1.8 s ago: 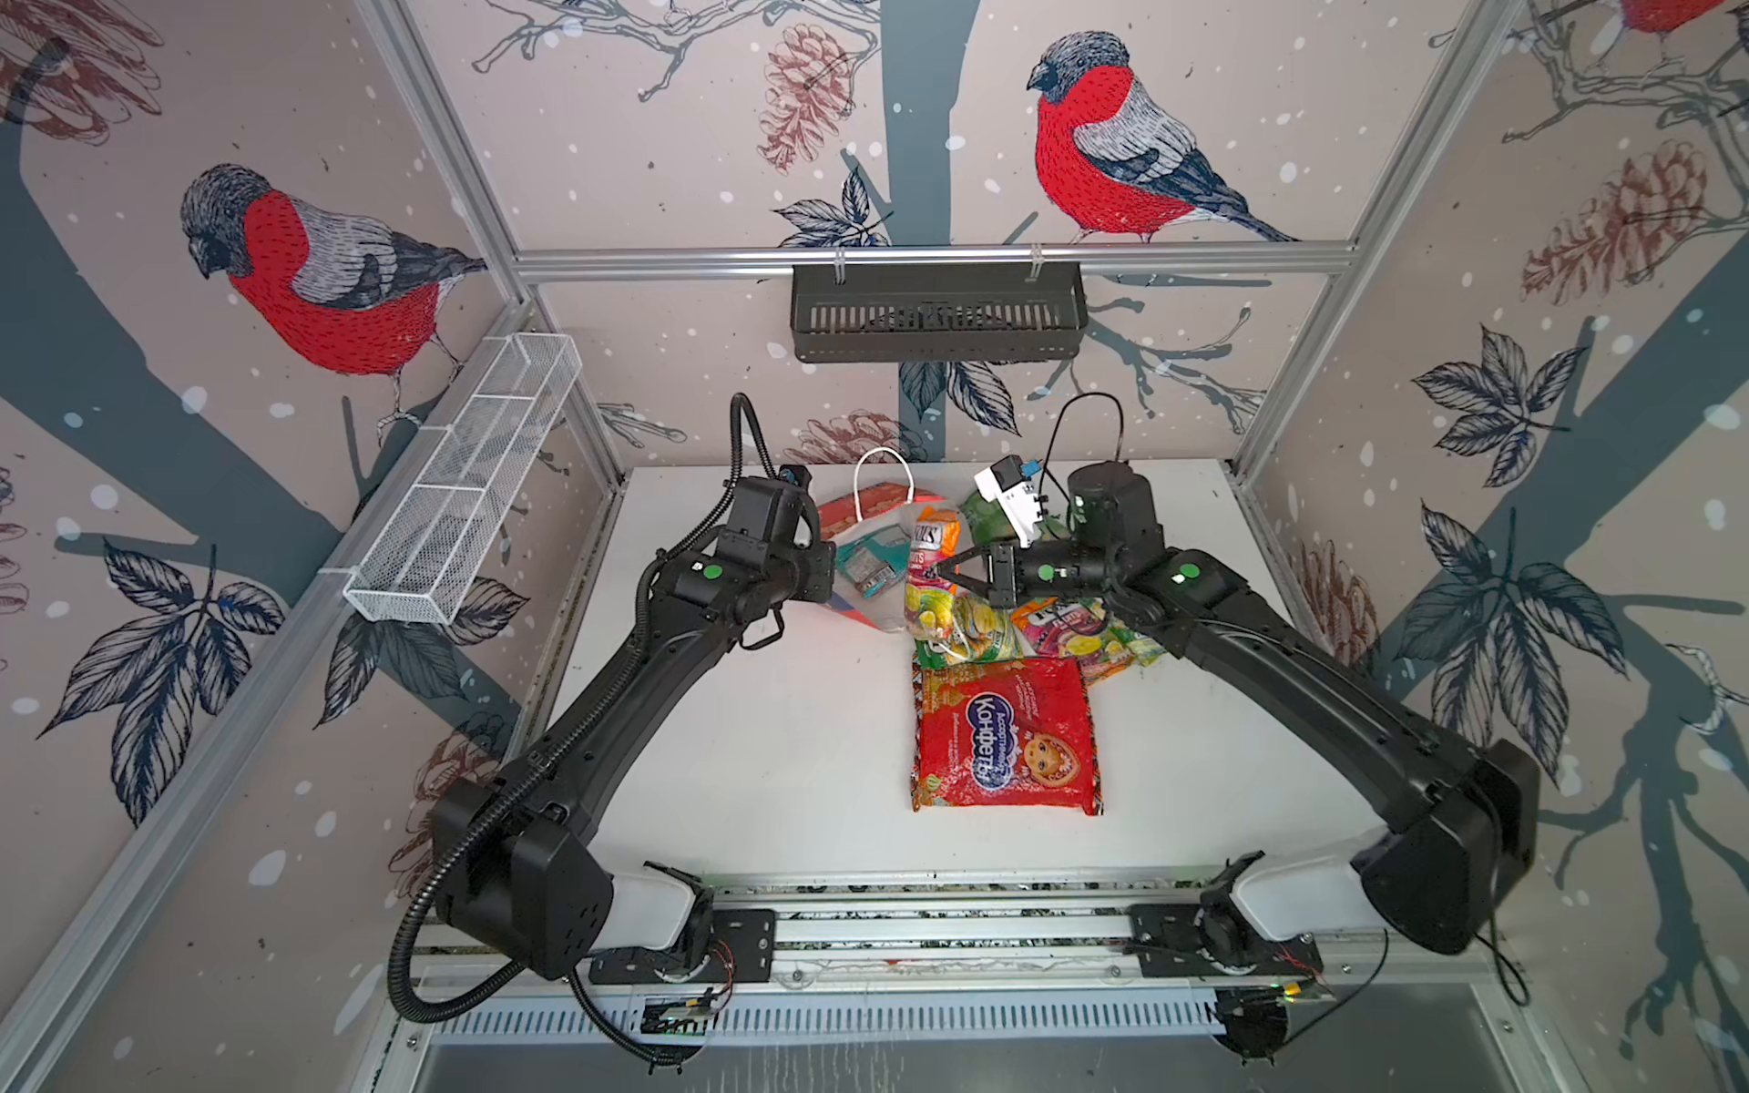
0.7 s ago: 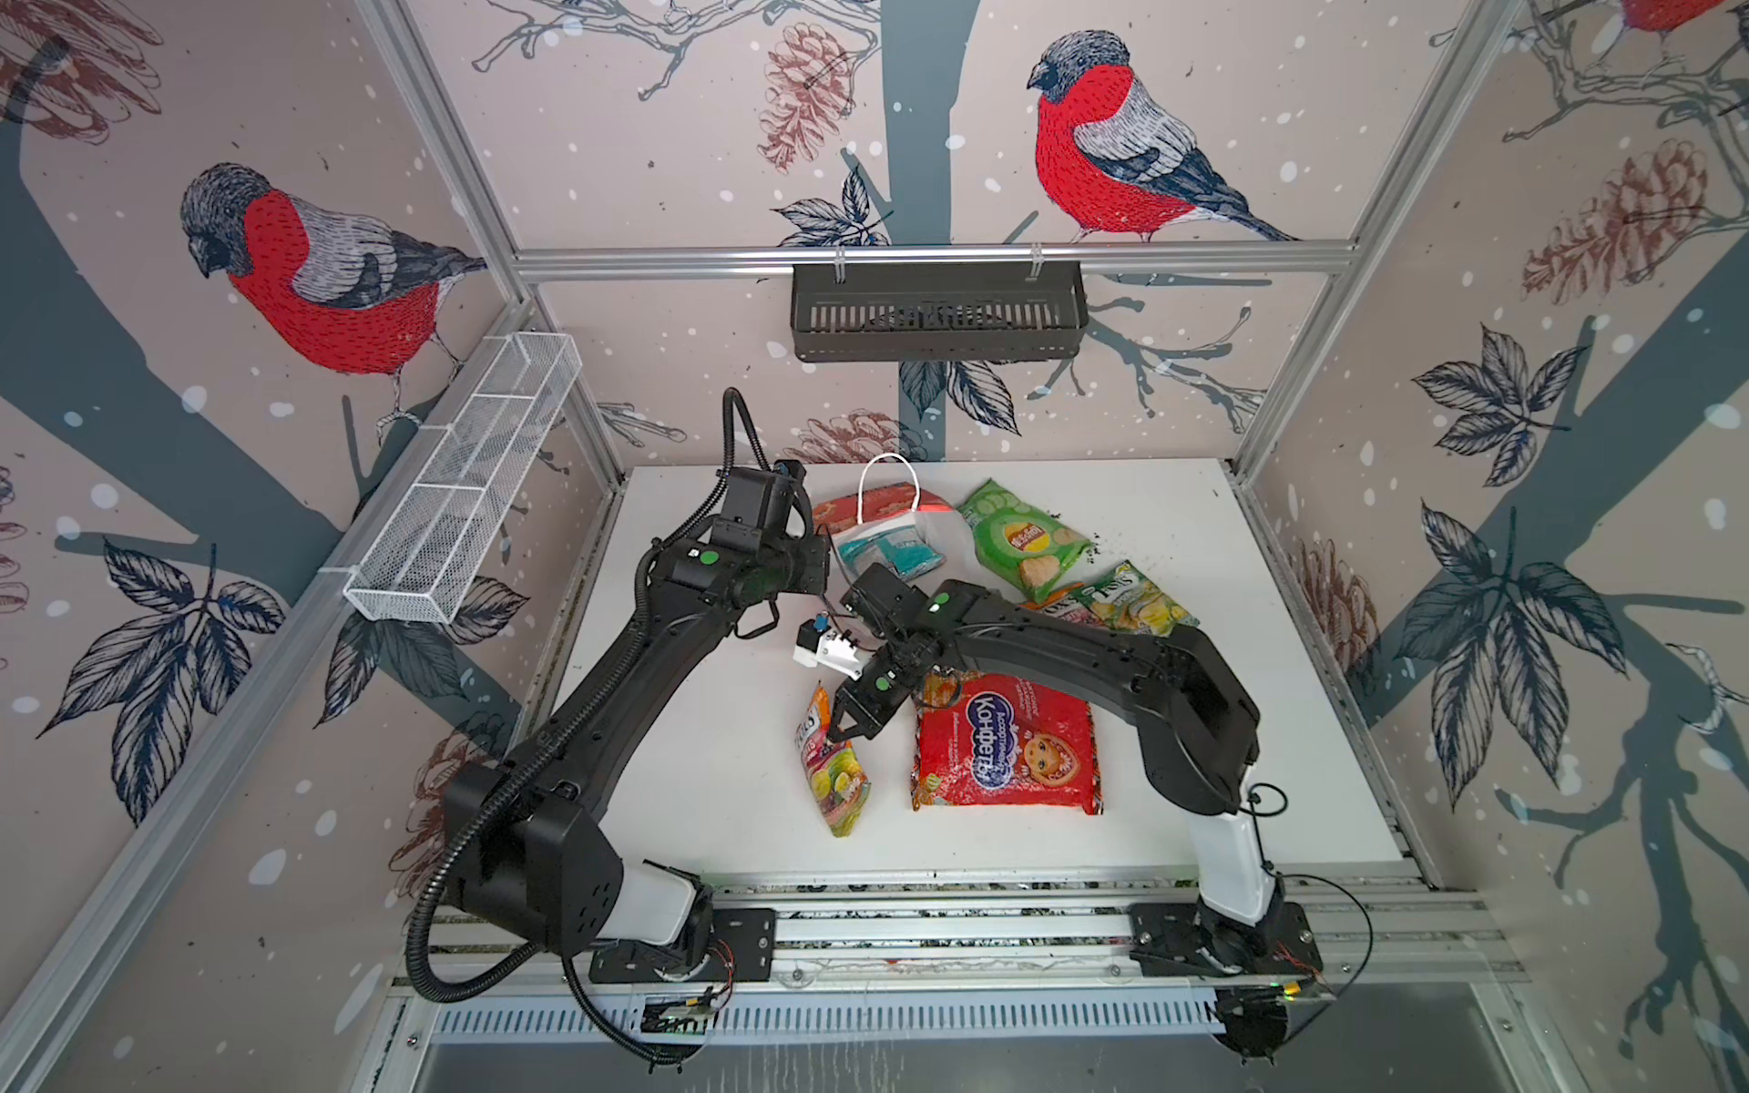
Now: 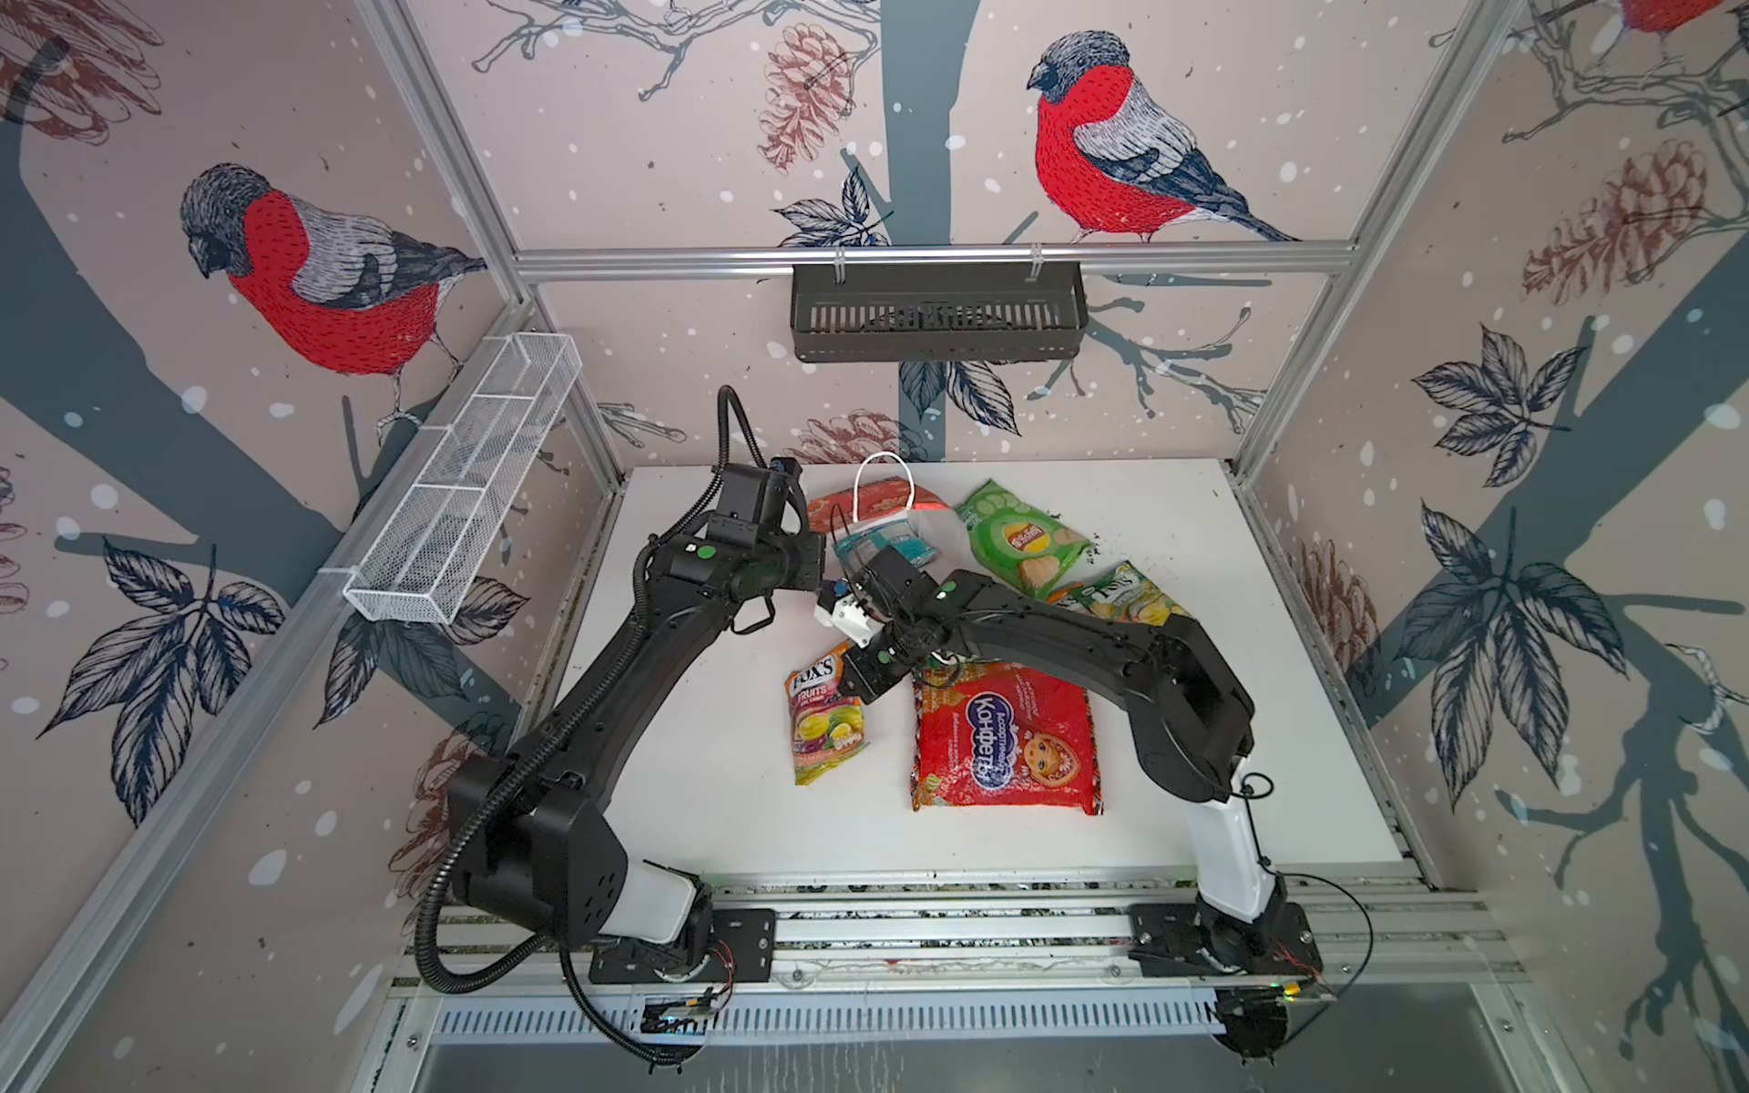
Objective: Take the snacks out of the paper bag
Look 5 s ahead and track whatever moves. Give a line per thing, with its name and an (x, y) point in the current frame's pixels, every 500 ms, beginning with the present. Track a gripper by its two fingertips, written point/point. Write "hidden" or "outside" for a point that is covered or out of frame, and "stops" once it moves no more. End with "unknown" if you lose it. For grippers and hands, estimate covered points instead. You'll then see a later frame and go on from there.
robot's left gripper: (810, 554)/(810, 554) (812, 556)/(812, 556) (816, 563)/(816, 563) (819, 578)/(819, 578) (837, 586)/(837, 586) (842, 581)/(842, 581) (854, 591)/(854, 591) (869, 599)/(869, 599) (875, 604)/(875, 604) (868, 605)/(868, 605) (842, 597)/(842, 597)
robot's right gripper: (839, 694)/(840, 693) (839, 698)/(849, 692) (869, 620)/(880, 614) (898, 573)/(909, 576) (883, 605)/(896, 609) (886, 601)/(902, 606) (880, 598)/(902, 604) (878, 594)/(904, 600) (869, 599)/(890, 603) (875, 600)/(875, 600) (883, 583)/(883, 583)

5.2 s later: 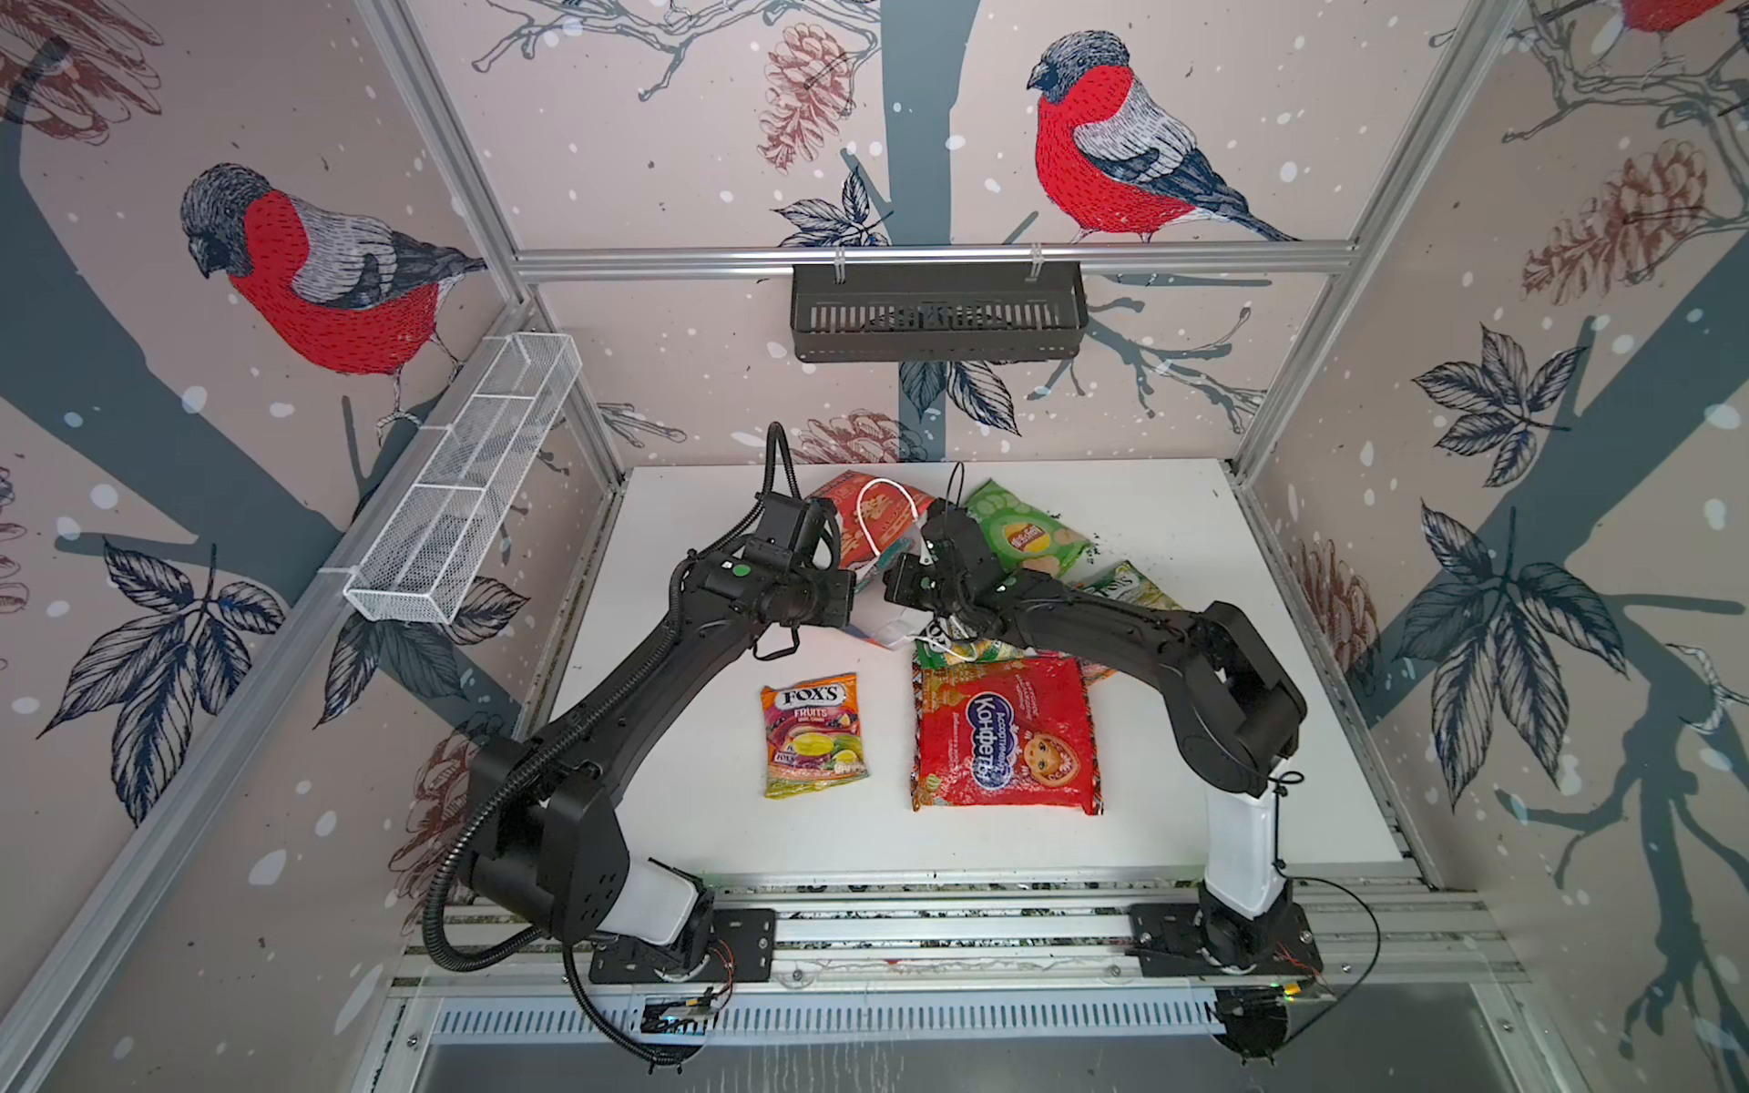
red paper bag: (883, 552) (883, 552) (880, 552) (880, 552) (880, 552) (872, 555) (859, 558) (854, 561) stops
robot's left gripper: (841, 598)/(841, 598) (829, 593)/(829, 593) (816, 586)/(816, 586) (818, 589)/(818, 589) (819, 591)/(819, 591) (808, 589)/(808, 589) (789, 570)/(808, 574) (808, 557)/(831, 566) (818, 557)/(840, 566) (808, 559)/(809, 560) (807, 561)/(807, 561)
robot's right gripper: (885, 578)/(886, 578) (934, 546)/(951, 550) (962, 548)/(990, 542) (946, 533)/(973, 526) (943, 520)/(947, 518) (923, 531)/(923, 531) (923, 532)/(923, 532) (916, 531)/(916, 531) (913, 531)/(913, 531) (908, 531)/(908, 531) (916, 523)/(937, 518)

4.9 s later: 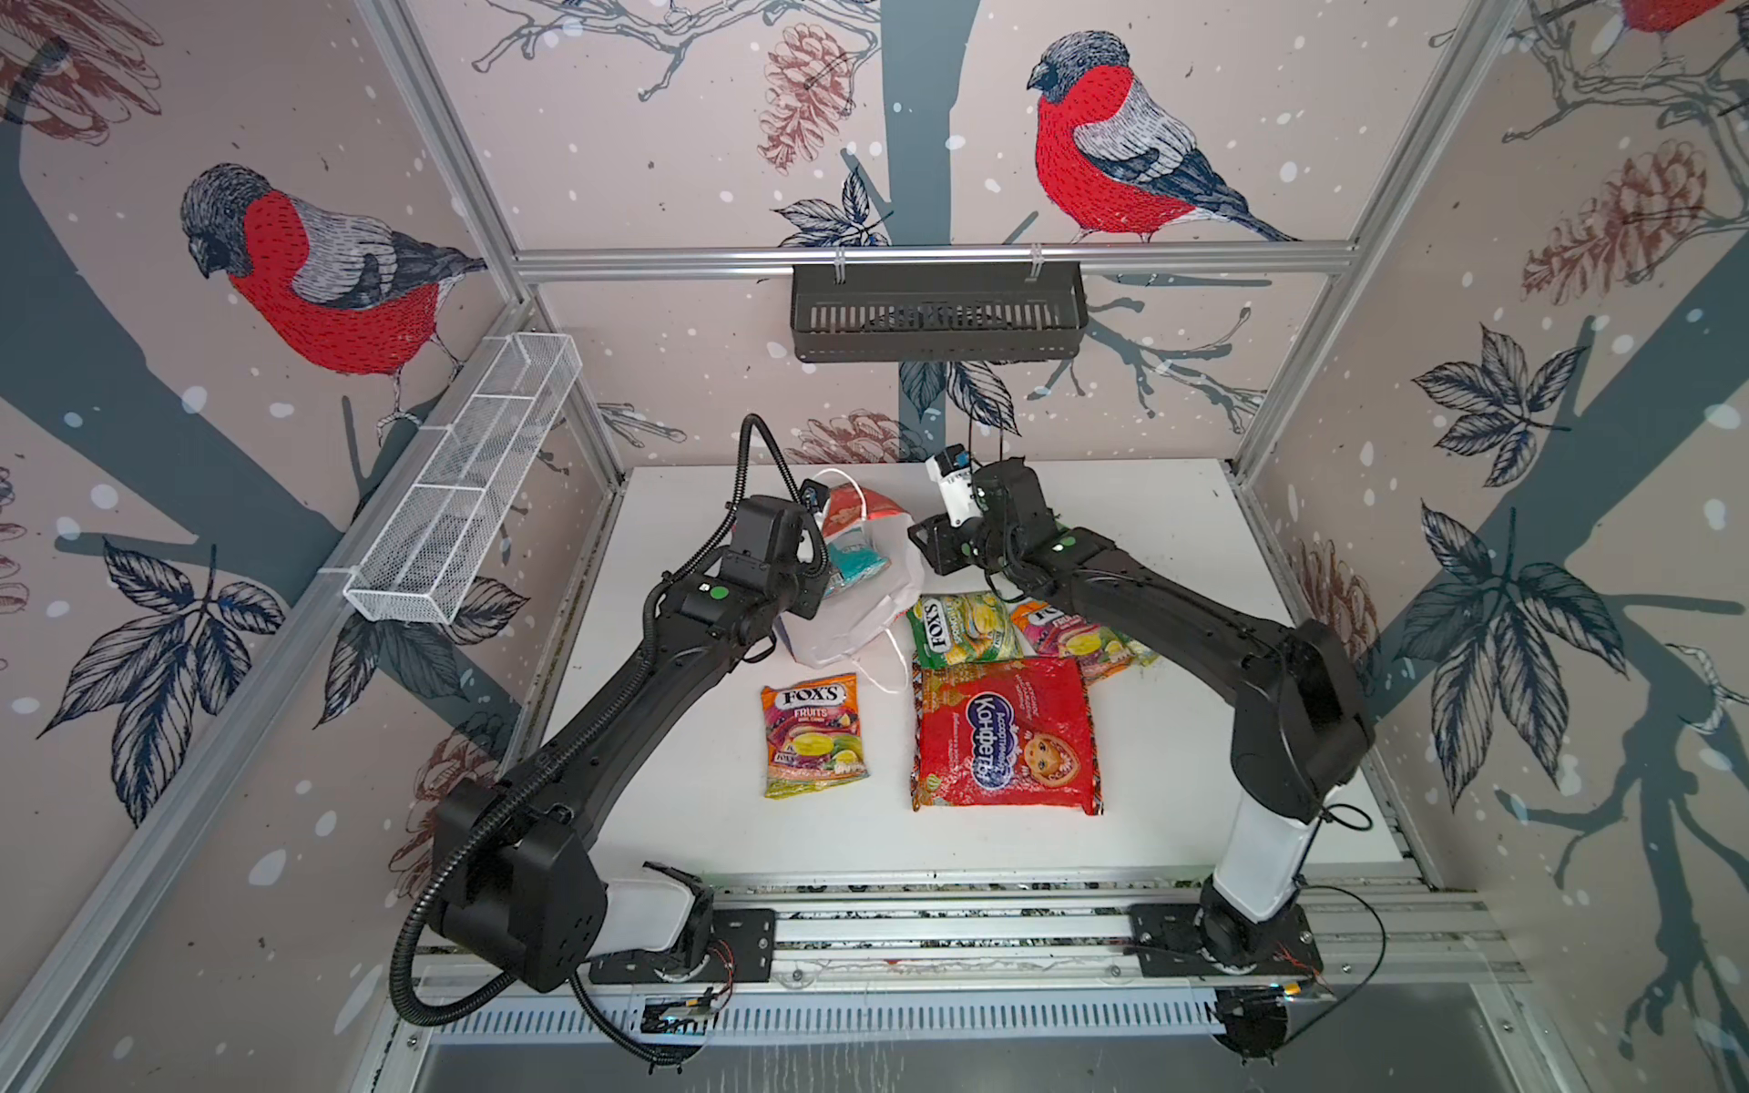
teal snack packet: (850, 563) (855, 557) (860, 555) hidden hidden hidden hidden hidden hidden (891, 568) (939, 550)
robot's left gripper: (802, 561)/(802, 561) (822, 557)/(822, 557) (834, 556)/(834, 556) (839, 560)/(839, 560) (846, 568)/(847, 568) (857, 566)/(857, 566) (855, 564)/(855, 564) (847, 551)/(847, 551) stops
robot's right gripper: (911, 531)/(928, 525) (876, 567)/(884, 568) (842, 602)/(850, 607) (839, 578)/(857, 589) (847, 574)/(866, 584) (838, 575)/(853, 582) (857, 576)/(857, 576) (868, 567)/(868, 567) (872, 559)/(872, 559) (891, 553)/(891, 553) (955, 526)/(955, 526)

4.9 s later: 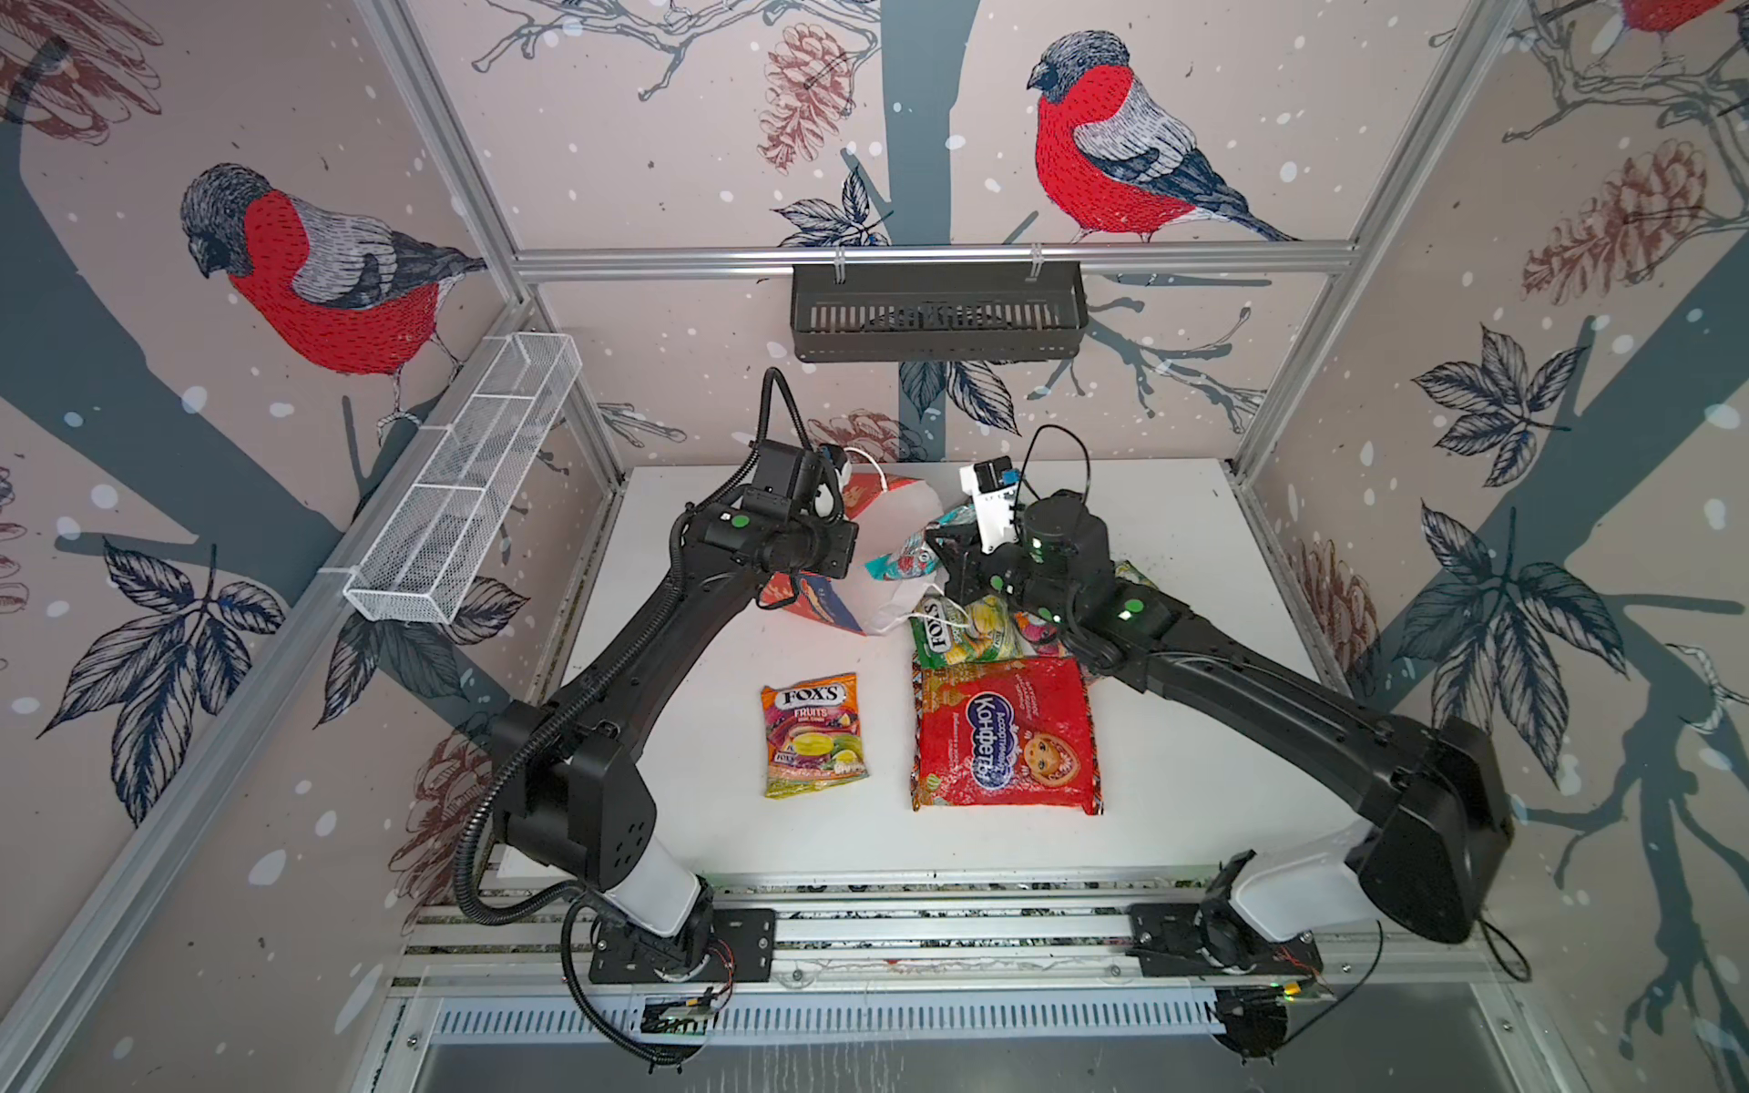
red paper bag: (855, 555) (858, 552) (861, 552) (866, 544) (899, 536) (869, 545) (837, 553) (804, 555) (796, 555) (783, 553) (774, 552)
teal snack packet: (915, 557) (1033, 522) (1049, 522) (1052, 525) (1052, 577) (981, 608) (917, 633) (887, 633) (880, 644) (869, 653) (864, 654)
robot's left gripper: (842, 543)/(842, 543) (846, 539)/(846, 539) (853, 537)/(853, 537) (851, 523)/(851, 523) (859, 504)/(859, 504) (826, 505)/(826, 505) (779, 523)/(779, 523) (744, 536)/(744, 536) (734, 531)/(738, 529) (715, 521)/(737, 513) (681, 501)/(709, 494)
robot's right gripper: (931, 534)/(931, 534) (1037, 504)/(1037, 504) (1067, 495)/(1067, 495) (1073, 497)/(1073, 497) (1045, 550)/(1045, 550) (972, 586)/(972, 586) (924, 618)/(924, 618) (889, 612)/(889, 612) (896, 638)/(896, 638) stops

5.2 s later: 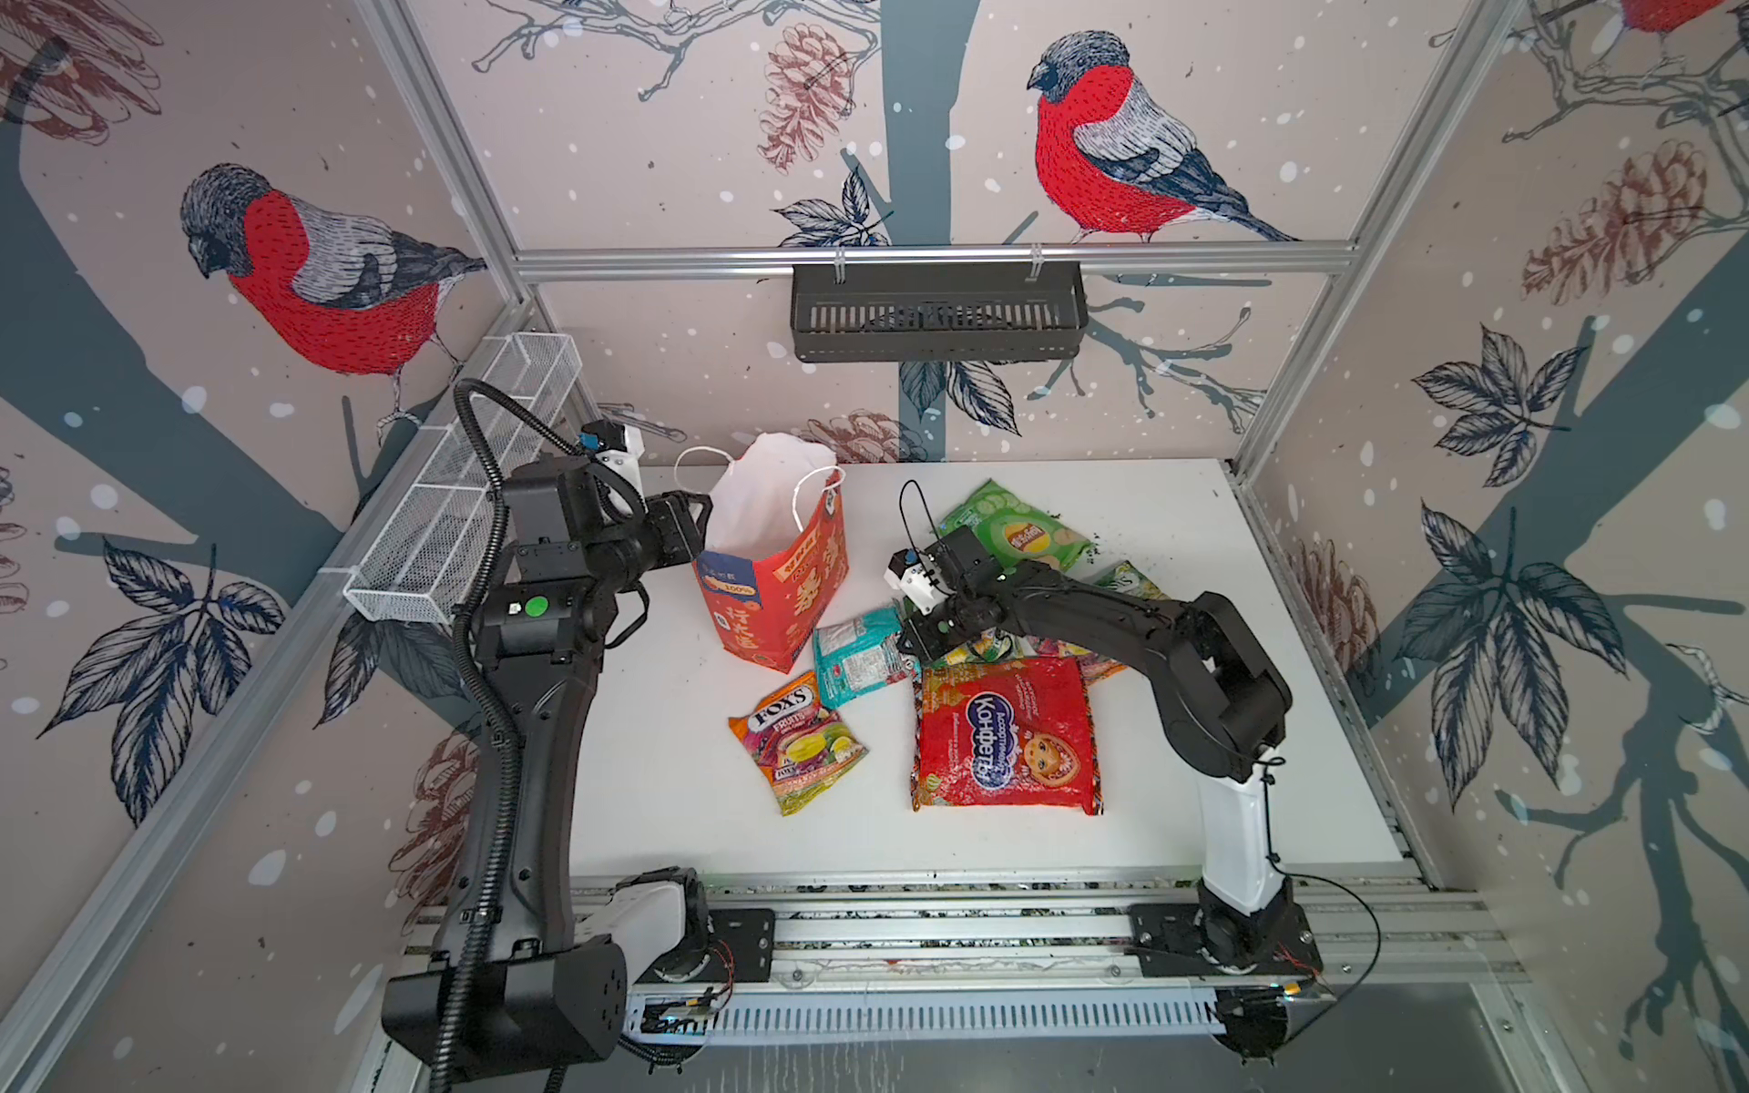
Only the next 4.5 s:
red paper bag: (773, 552) (773, 552) (773, 553) (776, 558) (803, 572) (831, 587) stops
robot's left gripper: (678, 506)/(707, 500) (678, 503)/(708, 497) (680, 524)/(712, 518) (695, 587)/(719, 583) (668, 625)/(696, 618) (657, 654)/(682, 647) (681, 641)/(703, 637) (717, 598)/(732, 599) (693, 612)/(756, 615) (693, 612)/(756, 615)
robot's right gripper: (899, 649)/(902, 648) (896, 654)/(913, 645) (950, 585)/(979, 574) (1186, 585)/(1233, 600) (1182, 610)/(1228, 625) (1172, 618)/(1220, 628) (1174, 609)/(1228, 620) stops

